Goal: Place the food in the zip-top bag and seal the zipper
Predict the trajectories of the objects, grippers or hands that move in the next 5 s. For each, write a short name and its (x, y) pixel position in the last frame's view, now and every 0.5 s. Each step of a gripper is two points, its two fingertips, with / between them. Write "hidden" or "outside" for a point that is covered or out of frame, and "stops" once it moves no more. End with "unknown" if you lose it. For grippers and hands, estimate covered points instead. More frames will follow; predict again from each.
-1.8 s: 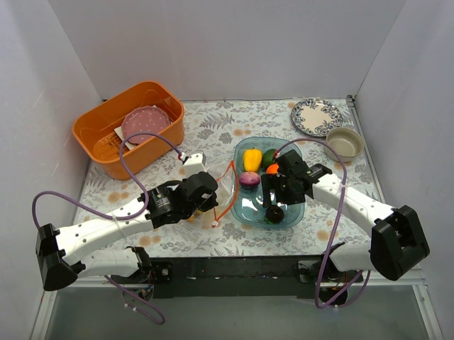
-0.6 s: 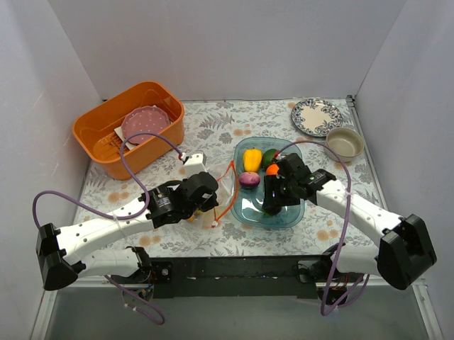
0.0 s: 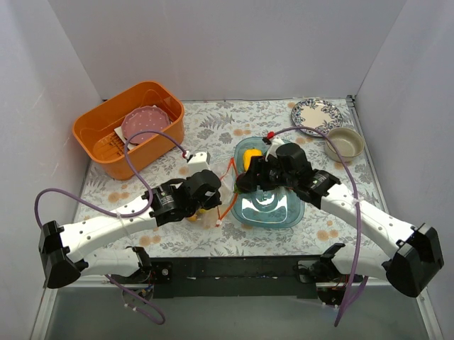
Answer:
dark purple mangosteen: (245, 183) (228, 186) (220, 195) (218, 196) stops
yellow bell pepper: (252, 160) (252, 160) (252, 160) (252, 160) (252, 160) (252, 160) (252, 160) (251, 160) (255, 160) (263, 187) (267, 201)
robot's left gripper: (217, 193)/(219, 193) (219, 193)/(220, 193) (213, 191)/(215, 191) (203, 183)/(204, 183) (206, 185)/(208, 184) (207, 186)/(209, 186) (208, 187)/(210, 187) (208, 188)/(210, 188) (209, 189)/(211, 188) (211, 189)/(213, 189) (214, 190)/(215, 190)
robot's right gripper: (238, 183)/(251, 181) (221, 186)/(235, 183) (226, 178)/(245, 175) (243, 163)/(265, 163) (243, 159)/(264, 157) (241, 164)/(262, 162) (242, 164)/(261, 161) (244, 164)/(258, 162) (249, 160)/(263, 158) (259, 188)/(273, 185) (262, 204)/(276, 201)

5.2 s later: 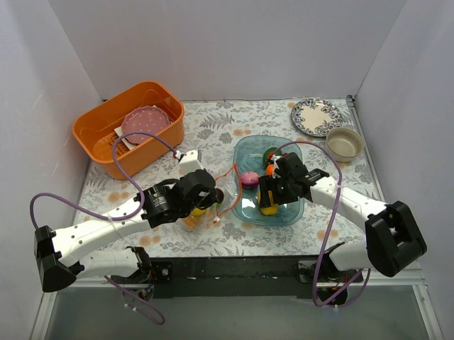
yellow bell pepper: (267, 203) (267, 201) (265, 198) (252, 188) (233, 193) (224, 199) (218, 205) (216, 208) stops
robot's left gripper: (214, 191)/(216, 190) (214, 192)/(216, 191) (214, 192)/(216, 192) (215, 193)/(217, 192) (217, 191)/(219, 190) (212, 188)/(214, 188) (209, 186)/(212, 186) (226, 192)/(240, 193) (227, 199)/(238, 200) (228, 201)/(232, 202) (226, 200)/(227, 200)
robot's right gripper: (260, 206)/(277, 202) (259, 205)/(276, 201) (260, 197)/(274, 195) (248, 188)/(260, 186) (227, 195)/(238, 193) (219, 185)/(237, 181) (231, 187)/(251, 183) (249, 186)/(271, 187) (252, 189)/(274, 191) (243, 195)/(262, 197) (239, 198)/(244, 199)

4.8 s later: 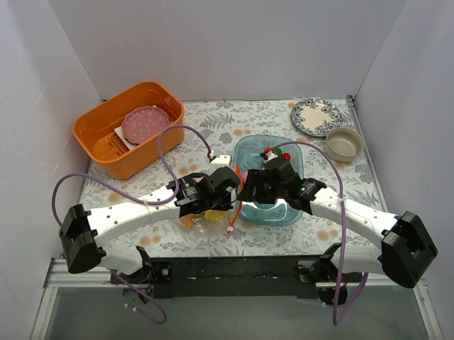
clear zip-top bag with orange zipper: (211, 203) (209, 202) (194, 179) (177, 190) (190, 197) (198, 196) (202, 195) stops
yellow bell pepper: (216, 208) (215, 208) (202, 188) (178, 202) (187, 206) (195, 205) stops
yellow lemon: (197, 208) (196, 208) (186, 195) (164, 213) (169, 213) (177, 209) stops
golden-orange food piece: (187, 220) (186, 220) (199, 208) (176, 225) (178, 226) (184, 223) stops
robot's left gripper: (227, 201)/(229, 201) (224, 198)/(225, 198) (190, 171)/(192, 171) (174, 171)/(175, 170) (195, 183)/(196, 183) (209, 182)/(211, 182) (215, 185)/(216, 185) (217, 186)/(218, 186) stops
robot's right gripper: (238, 197)/(251, 199) (237, 198)/(237, 198) (208, 166)/(208, 166) (195, 174)/(195, 174) (221, 194)/(221, 194) (230, 191)/(235, 190) (257, 167)/(280, 167) (267, 174)/(288, 173) (265, 174)/(284, 173) (262, 170)/(283, 168) (262, 172)/(283, 170)

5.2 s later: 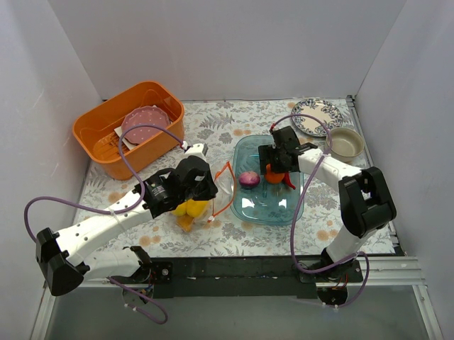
orange fruit: (274, 174) (273, 174) (273, 173) (268, 172) (255, 175) (240, 185) (231, 187) (226, 187) (215, 186) (203, 185) (204, 186)
robot's left gripper: (215, 189)/(217, 189) (215, 189)/(217, 189) (215, 191)/(216, 191) (215, 191)/(216, 191) (216, 191)/(217, 191) (214, 191)/(216, 191) (211, 189)/(212, 189) (207, 185)/(208, 185) (206, 185)/(208, 185) (201, 182)/(202, 182) (206, 185)/(207, 185)
robot's right gripper: (262, 172)/(283, 170) (263, 172)/(284, 170) (265, 173)/(283, 172) (262, 168)/(278, 166) (251, 176)/(261, 173) (234, 188)/(243, 183) (219, 186)/(230, 181) (219, 189)/(233, 183) (219, 187)/(234, 180) (248, 166)/(269, 165) (260, 167)/(281, 171)

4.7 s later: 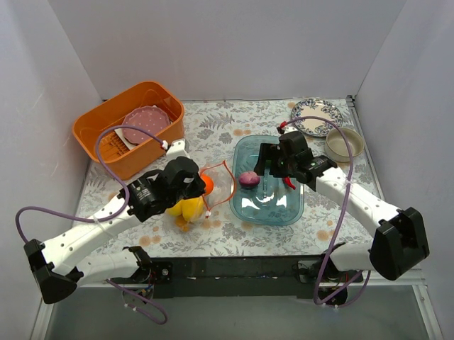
green lime: (272, 157) (272, 157) (272, 157) (271, 159) (270, 162) (268, 170) (265, 177) (251, 179) (232, 189) (221, 192) (217, 198)
robot's right gripper: (255, 169)/(277, 170) (258, 163)/(279, 167) (261, 152)/(282, 158) (264, 156)/(281, 160) (264, 161)/(280, 164) (262, 177)/(279, 176) (259, 178)/(275, 177) (248, 179)/(261, 178) (227, 193)/(237, 189) (215, 185)/(227, 181) (211, 196)/(222, 189)

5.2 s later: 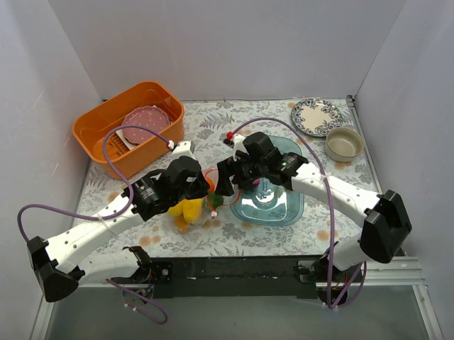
robot's right gripper: (215, 192)/(231, 182) (244, 181)/(265, 179) (246, 182)/(265, 185) (245, 179)/(263, 184) (243, 182)/(261, 187) (242, 177)/(259, 182) (243, 178)/(256, 181) (241, 180)/(256, 184) (242, 180)/(254, 184) (245, 173)/(257, 176) (253, 173)/(265, 176)

